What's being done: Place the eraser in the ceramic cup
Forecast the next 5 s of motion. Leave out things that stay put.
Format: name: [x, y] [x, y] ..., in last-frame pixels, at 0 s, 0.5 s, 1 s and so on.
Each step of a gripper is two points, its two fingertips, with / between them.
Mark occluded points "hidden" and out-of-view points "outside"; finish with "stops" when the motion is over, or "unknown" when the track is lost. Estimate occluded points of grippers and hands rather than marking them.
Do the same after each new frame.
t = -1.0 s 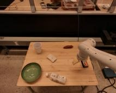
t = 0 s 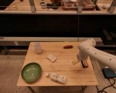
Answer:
black and orange eraser: [84, 62] [84, 62] [84, 62] [84, 62] [84, 62] [84, 62] [84, 62] [82, 62] [74, 60] [63, 47] [54, 41]
robot's right gripper: [85, 60]/[74, 64] [85, 60]/[74, 64] [85, 60]/[74, 64] [85, 60]/[74, 64] [86, 59]/[76, 62] [86, 60]/[77, 64] [87, 60]/[78, 62] [84, 61]/[80, 62] [73, 58]/[73, 58] [61, 46]/[61, 46] [51, 40]/[50, 40]

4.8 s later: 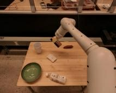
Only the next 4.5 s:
black and orange eraser: [56, 42] [51, 40] [49, 37] [46, 35] [41, 37] [36, 39] [36, 41] [37, 44] [36, 44] [37, 45]
robot's right gripper: [55, 41]/[54, 42] [50, 40]/[50, 40] [50, 39]/[50, 40] [45, 35]/[44, 35] [36, 38]/[36, 38] [34, 40]/[34, 41] [35, 42]/[35, 43] [37, 43]/[35, 45] [38, 40]/[34, 47] [38, 40]/[34, 47]

